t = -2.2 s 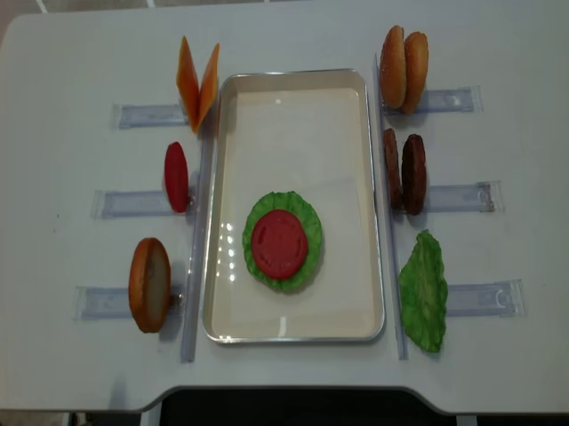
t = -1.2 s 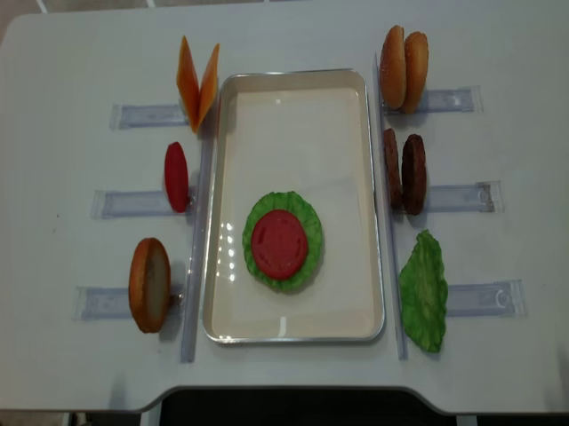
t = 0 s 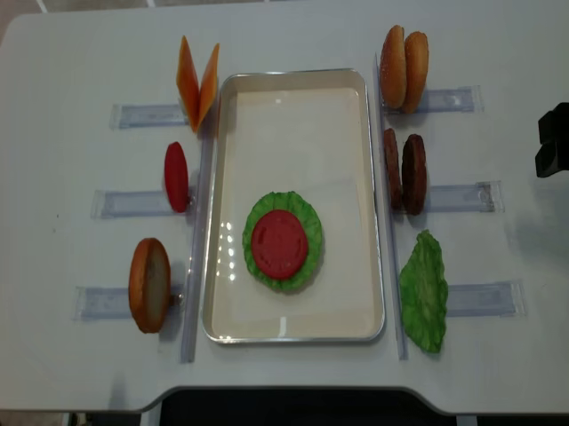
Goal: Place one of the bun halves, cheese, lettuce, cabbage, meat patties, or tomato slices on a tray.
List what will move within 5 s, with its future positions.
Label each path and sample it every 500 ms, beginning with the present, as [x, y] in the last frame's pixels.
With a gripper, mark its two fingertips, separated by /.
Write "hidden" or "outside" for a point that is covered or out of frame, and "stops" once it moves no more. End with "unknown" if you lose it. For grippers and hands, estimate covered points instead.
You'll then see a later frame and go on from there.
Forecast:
black robot gripper: [538, 176]/[567, 186] [528, 163]/[567, 173] [497, 143]/[552, 154] [441, 137]/[502, 146] [384, 151]/[445, 159] [358, 160]/[417, 166] [344, 165]/[403, 169] [348, 162]/[406, 163] [355, 158]/[413, 158] [354, 161]/[411, 160] [353, 166]/[409, 164]

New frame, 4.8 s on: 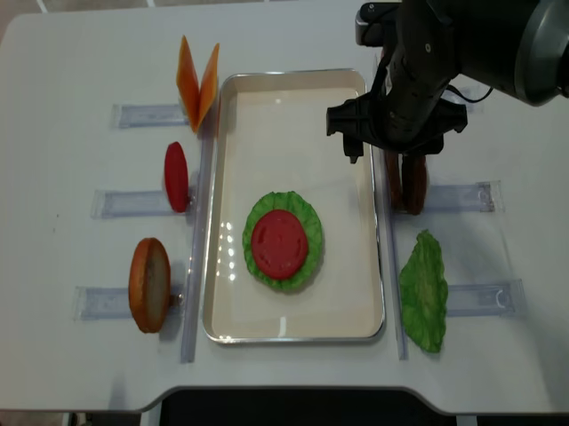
brown meat patty: [392, 169] [392, 169] [394, 169] [395, 169] [395, 169] [396, 169] [397, 162] [399, 140] [352, 171] [295, 190] [270, 220]
black robot gripper: [353, 163]/[410, 162] [354, 171]/[408, 169] [364, 175]/[407, 171] [372, 173]/[405, 169] [380, 170]/[403, 167] [388, 167]/[401, 165] [390, 159]/[402, 157] [393, 133]/[404, 133] [344, 155]/[354, 162] [287, 174]/[296, 182] [262, 203]/[271, 211]

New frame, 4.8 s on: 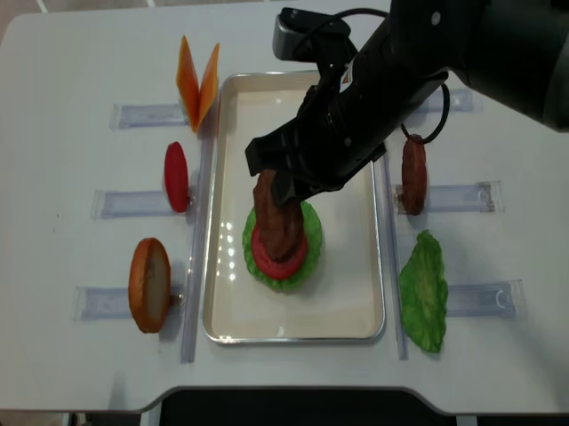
brown meat patty: [277, 214] [259, 230] [247, 240] [254, 236] [261, 232] [265, 230] [265, 229] [266, 229] [266, 230] [267, 231] [278, 232]
black robot gripper: [269, 197]/[278, 205] [251, 213]/[260, 221] [239, 223]/[247, 231] [246, 221]/[255, 229] [254, 219]/[262, 227] [259, 217]/[267, 225] [259, 216]/[267, 224] [260, 216]/[268, 224] [260, 217]/[268, 225] [260, 218]/[268, 226] [258, 231]/[295, 223]

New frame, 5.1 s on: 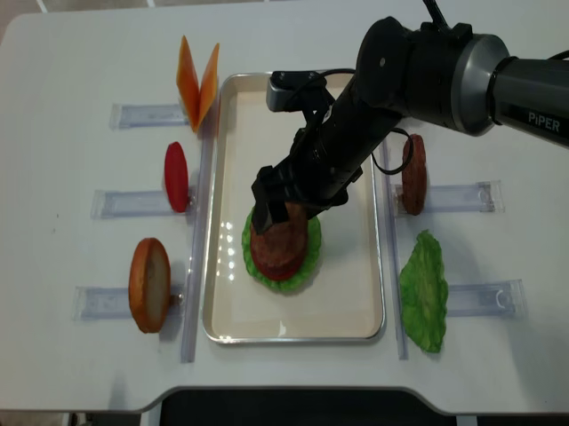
black robot gripper: [257, 233]/[300, 223] [281, 203]/[327, 183] [360, 151]/[411, 140] [439, 99]/[496, 96] [507, 88]/[567, 92] outside outside outside outside outside outside

